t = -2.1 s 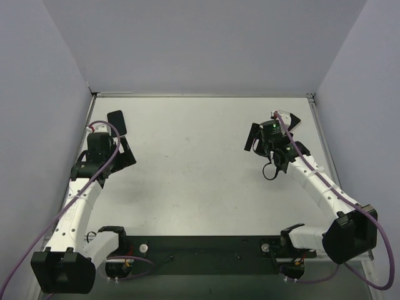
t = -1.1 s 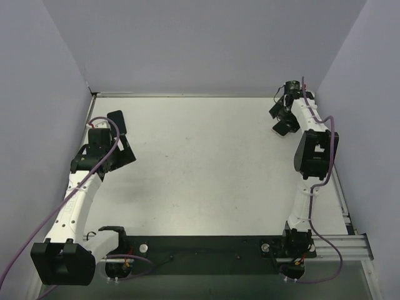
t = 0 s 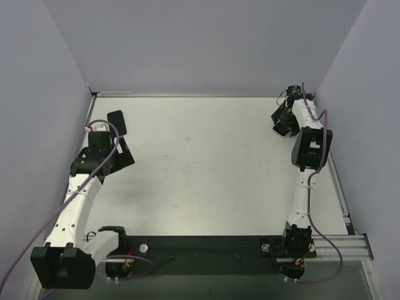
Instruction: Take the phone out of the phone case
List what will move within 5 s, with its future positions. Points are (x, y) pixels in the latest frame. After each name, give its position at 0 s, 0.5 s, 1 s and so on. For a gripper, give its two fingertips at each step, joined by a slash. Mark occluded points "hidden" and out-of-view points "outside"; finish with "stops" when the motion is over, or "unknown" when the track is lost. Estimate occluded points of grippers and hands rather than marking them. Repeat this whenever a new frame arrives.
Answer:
black phone: (287, 125) (287, 126) (263, 152) (227, 163) (215, 168) (211, 170) (208, 164) (204, 154) (203, 147) (202, 144) (202, 143)
translucent beige phone case: (287, 125) (287, 127) (263, 152) (227, 164) (215, 169) (211, 171) (208, 165) (204, 154) (203, 147) (202, 144) (202, 143)
robot's left gripper: (109, 169)/(131, 160) (109, 169)/(131, 160) (130, 163)/(148, 152) (170, 163)/(183, 152) (198, 170)/(208, 158) (205, 167)/(211, 160) (206, 165)/(208, 163) (199, 150)/(200, 147) (198, 141)/(199, 139) (200, 141)/(201, 136) (201, 137)/(201, 135)
robot's right gripper: (276, 123)/(290, 134) (276, 127)/(286, 135) (252, 155)/(265, 161) (221, 168)/(233, 172) (209, 176)/(222, 177) (205, 180)/(217, 180) (202, 178)/(218, 178) (210, 152)/(222, 161) (207, 153)/(207, 154) (205, 151)/(205, 152) (207, 148)/(209, 158)

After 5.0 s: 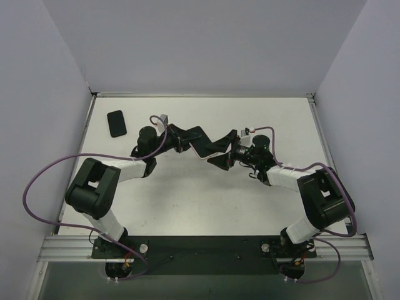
black phone: (202, 142) (199, 142) (197, 140) (197, 139) (196, 138) (193, 120) (189, 99) (184, 85) (180, 72) (178, 66) (177, 64)
translucent beige phone case: (202, 142) (199, 142) (197, 140) (197, 139) (196, 138) (193, 120) (189, 99) (184, 85) (180, 72) (178, 66) (177, 64)
robot's left gripper: (201, 137)/(201, 134) (198, 136)/(198, 134) (196, 135)/(195, 132) (196, 135)/(196, 133) (196, 134)/(196, 132) (194, 116)/(193, 114) (186, 85)/(184, 83) (178, 67)/(176, 66) (177, 63)/(175, 62) (174, 58)/(172, 56) (172, 54)/(170, 53)
robot's right gripper: (207, 148)/(208, 158) (212, 147)/(212, 152) (213, 147)/(213, 151) (211, 146)/(210, 148) (208, 148)/(208, 148) (208, 128)/(208, 129) (208, 97)/(207, 98) (205, 77)/(203, 78) (204, 72)/(202, 73) (203, 66)/(200, 67) (202, 63)/(200, 64)

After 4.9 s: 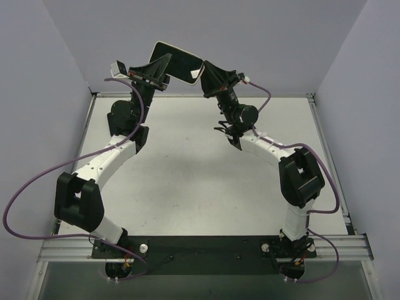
black phone: (177, 63) (181, 68) (185, 74) (189, 84) (200, 101) (211, 118) (227, 135) (240, 153) (237, 170) stops
translucent beige phone case: (177, 63) (181, 68) (185, 74) (189, 84) (200, 101) (211, 118) (227, 135) (241, 153) (238, 170) stops
robot's left gripper: (172, 54)/(170, 53) (178, 58)/(176, 57) (184, 64)/(182, 63) (193, 73)/(191, 71) (203, 91)/(202, 89) (214, 136)/(212, 125) (211, 152)/(209, 140) (196, 151)/(200, 140) (194, 155)/(200, 143) (195, 156)/(201, 144) (198, 159)/(205, 148)
robot's right gripper: (202, 63)/(200, 64) (207, 71)/(206, 72) (205, 82)/(206, 83) (195, 102)/(195, 103) (199, 120)/(199, 121) (211, 138)/(212, 138) (230, 144)/(231, 144) (243, 161)/(244, 161) (241, 179)/(243, 178) (238, 179)/(240, 179) (238, 180)/(239, 180)

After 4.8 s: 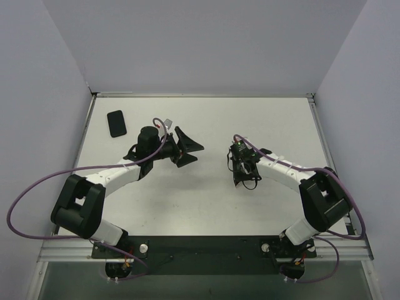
black phone: (236, 169) (236, 169) (236, 169) (229, 169) (221, 171) (218, 175) (213, 177) (211, 178) (209, 177) (206, 176) (199, 166)
translucent beige phone case: (237, 169) (237, 169) (237, 169) (229, 169) (221, 171) (218, 175) (213, 177) (213, 178) (211, 177) (211, 176) (217, 170)
robot's left gripper: (197, 158)/(203, 147) (200, 163)/(208, 152) (205, 168)/(213, 156) (209, 171)/(217, 163) (211, 172)/(219, 164) (187, 178)/(194, 168) (186, 181)/(193, 171) (195, 182)/(205, 172) (200, 181)/(209, 176) (198, 185)/(208, 183) (199, 186)/(203, 186)
robot's right gripper: (238, 180)/(239, 180) (238, 181)/(239, 180) (237, 181)/(237, 181) (231, 180)/(232, 180) (225, 182)/(225, 182) (220, 186)/(220, 186) (217, 189)/(218, 189) (217, 188)/(217, 188) (214, 189)/(215, 189) (211, 188)/(212, 188) (204, 188)/(204, 188)

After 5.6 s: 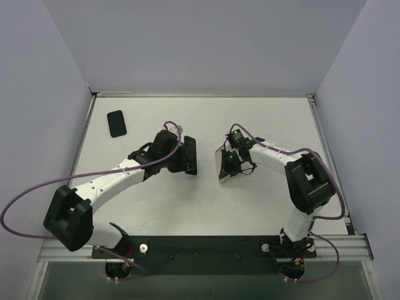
black phone: (191, 156) (191, 148) (198, 143) (204, 139) stops
translucent beige phone case: (223, 164) (249, 147) (270, 137) (284, 131) stops
robot's left gripper: (192, 168)/(193, 167) (189, 161)/(190, 160) (197, 154)/(198, 154) (207, 147)/(208, 147) (188, 148)/(204, 142) (135, 134)/(154, 130) (112, 137)/(130, 131) (107, 135)/(124, 129) (109, 133)/(126, 127) (110, 132)/(127, 127) (113, 135)/(129, 130)
robot's right gripper: (220, 177)/(220, 177) (263, 124)/(263, 124) (277, 130)/(286, 146) (264, 143)/(276, 159) (258, 159)/(273, 174) (252, 161)/(269, 174) (249, 163)/(265, 175) (245, 161)/(262, 172) (240, 162)/(258, 173) stops

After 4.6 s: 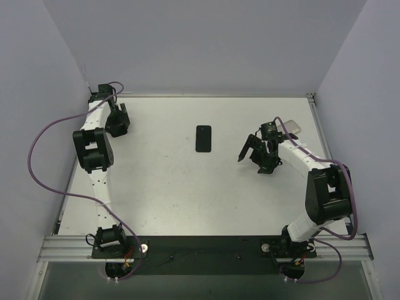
black phone in dark case: (118, 124) (122, 129) (158, 156) (181, 171) (193, 176) (198, 172) (203, 162) (201, 157) (202, 159) (201, 158) (197, 153)
robot's left gripper: (110, 132)/(127, 127) (116, 138)/(132, 132) (151, 166)/(167, 160) (175, 183)/(191, 178) (186, 187)/(202, 184) (188, 181)/(205, 177) (185, 161)/(193, 152) (193, 155)/(195, 146) (203, 158)/(204, 155) (202, 157)/(202, 155) (198, 151)/(198, 149)
robot's right gripper: (239, 161)/(257, 171) (238, 160)/(256, 170) (234, 161)/(252, 171) (209, 158)/(222, 169) (194, 170)/(200, 175) (199, 166)/(199, 167) (203, 154)/(204, 155) (200, 152)/(200, 152) (202, 153)/(202, 153) (208, 148)/(212, 155) (202, 160)/(205, 165)

